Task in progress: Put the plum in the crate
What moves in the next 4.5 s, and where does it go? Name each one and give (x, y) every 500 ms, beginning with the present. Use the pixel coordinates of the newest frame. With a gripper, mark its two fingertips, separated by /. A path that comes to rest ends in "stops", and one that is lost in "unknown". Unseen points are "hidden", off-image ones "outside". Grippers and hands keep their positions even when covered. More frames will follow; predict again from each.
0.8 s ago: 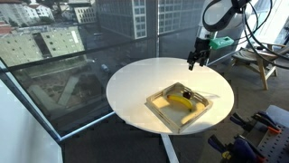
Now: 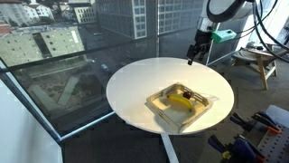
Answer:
gripper: (200, 61)/(190, 65) (202, 59)/(192, 63) (204, 57)/(194, 61) (210, 56)/(200, 60) (216, 54)/(206, 58) (221, 53)/(211, 57) (228, 52)/(218, 57) (233, 52)/(223, 56) stops

